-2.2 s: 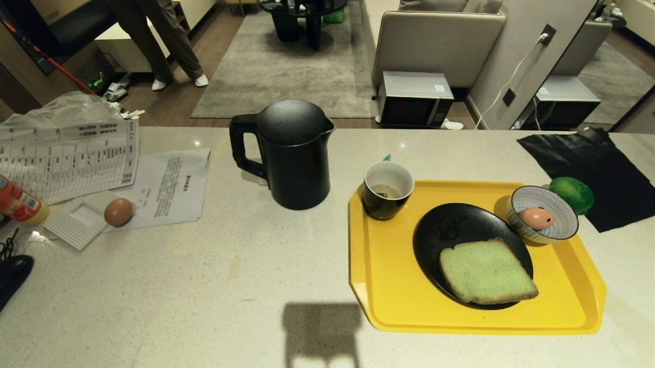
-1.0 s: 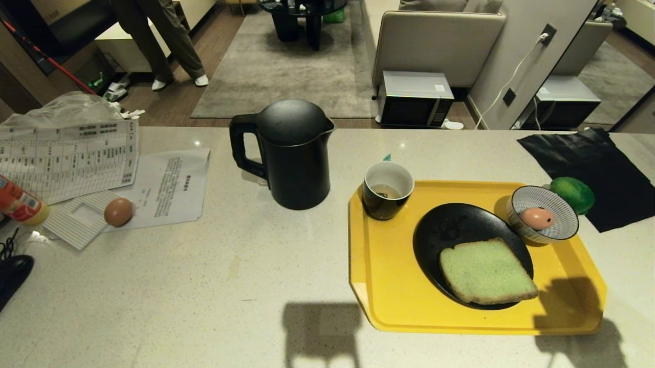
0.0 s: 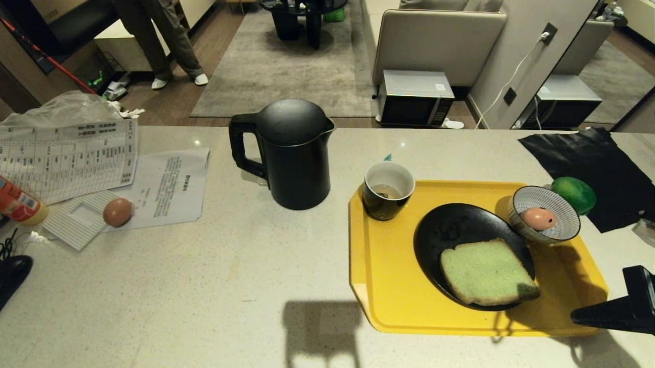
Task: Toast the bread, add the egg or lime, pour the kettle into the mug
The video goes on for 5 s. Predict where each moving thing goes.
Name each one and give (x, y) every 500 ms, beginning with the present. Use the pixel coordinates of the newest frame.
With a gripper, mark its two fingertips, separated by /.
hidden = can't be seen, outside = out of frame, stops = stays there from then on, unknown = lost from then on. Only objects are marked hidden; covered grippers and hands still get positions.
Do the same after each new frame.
robot's right gripper: (574, 315)/(575, 315) (571, 322)/(572, 323) (537, 294)/(564, 309) (515, 281)/(553, 307) (514, 271)/(557, 301) (517, 269)/(562, 301) (514, 274)/(559, 304) (511, 275)/(555, 304) (503, 277)/(547, 306) (497, 274)/(540, 302) (496, 274)/(539, 302)

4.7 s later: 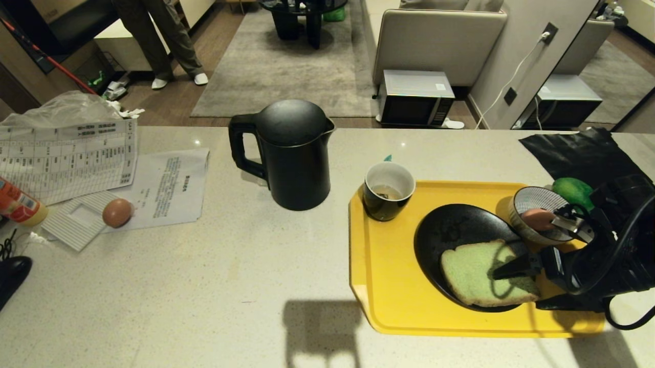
green bread slice: (487, 272) (487, 272) (481, 269) (479, 269) (478, 268) (476, 264) (480, 260) (490, 259) (511, 246) (560, 211) (588, 175)
robot's right gripper: (496, 274)/(539, 302) (497, 275)/(537, 301) (512, 287)/(521, 292) (517, 290)/(518, 290) (517, 285)/(518, 286) (517, 281)/(518, 281) (522, 273)/(523, 274) (531, 268)/(532, 269) (554, 258)/(555, 258) (609, 231)/(610, 232) (649, 201)/(649, 202)

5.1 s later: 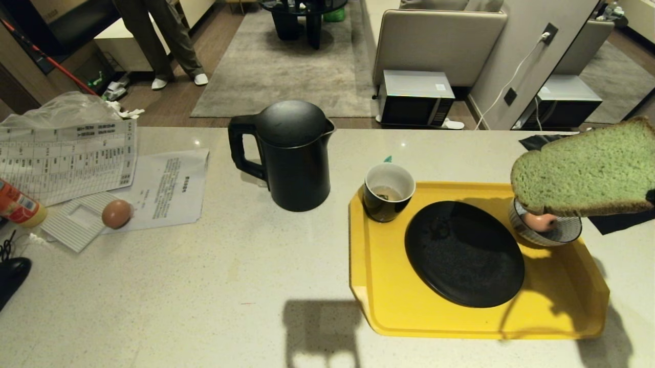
green bread slice: (592, 170) (607, 155) (617, 154) (620, 157) (620, 158) (622, 156) (628, 152) (635, 151) (638, 166) (648, 165) (648, 171)
black plate: (465, 254) (465, 254) (465, 254) (456, 231) (451, 217) stops
robot's right gripper: (654, 195)/(654, 196) outside outside outside outside outside outside outside outside outside outside

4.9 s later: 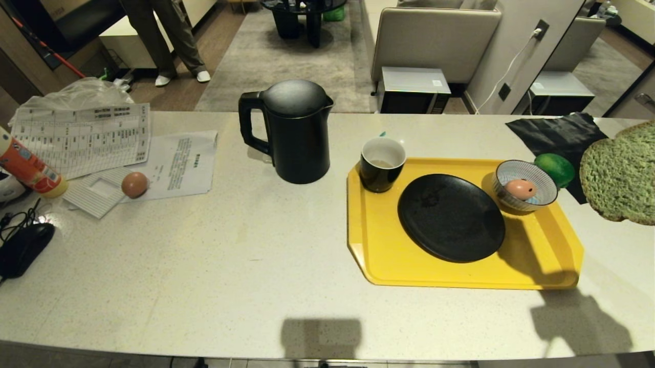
green bread slice: (648, 172) (650, 170) (651, 172) (650, 174) (646, 168) (646, 123) (639, 97) (627, 96) (617, 103) (608, 115) (599, 119)
black plate: (451, 218) (451, 218) (394, 207) (307, 207) (275, 213) stops
robot's right gripper: outside outside outside outside outside outside outside outside outside (652, 133)/(654, 132) (638, 132)/(639, 131)

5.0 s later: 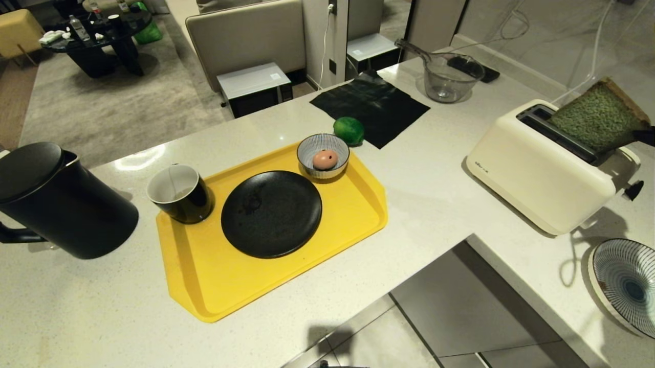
green bread slice: (599, 119) (587, 120) (585, 120) (583, 119) (581, 119) (581, 119) (582, 119) (582, 122) (582, 124) (576, 134) (571, 137)
toaster lever: (632, 189) (632, 189) (632, 189) (632, 189) (632, 189) (632, 189) (632, 190) (628, 192) (624, 195) (612, 204) (604, 208)
robot's right gripper: (638, 132)/(639, 131) (632, 132)/(647, 124) (619, 142)/outside (652, 153)/outside (651, 166)/outside outside (638, 190)/(639, 190) (636, 185)/(636, 185) (624, 189)/(625, 188) (613, 201)/(614, 201) (599, 206)/(600, 206)

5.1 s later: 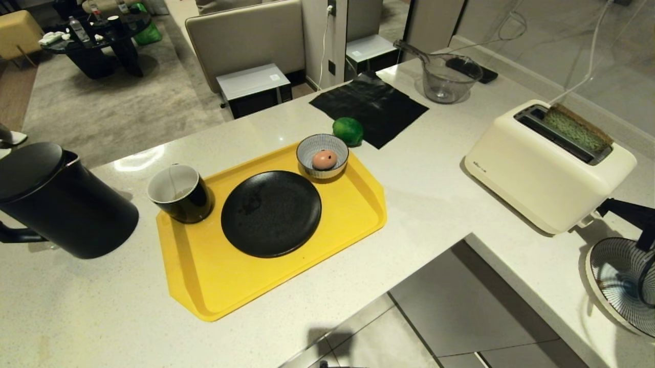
green bread slice: (570, 138) (570, 138) (570, 138) (570, 138) (570, 138) (570, 138) (572, 135) (578, 129) (584, 123) stops
toaster lever: (602, 209) (602, 209) (602, 209) (602, 209) (602, 209) (602, 209) (606, 206) (616, 199) (627, 191) stops
robot's right gripper: (598, 206)/(598, 206) (597, 206)/(598, 206) (598, 206)/(599, 206) (597, 206)/(598, 206) (598, 206)/(599, 206) (600, 205)/(600, 205) (602, 203)/(602, 203) (614, 194)/(615, 194) (653, 175)/(653, 175) outside outside

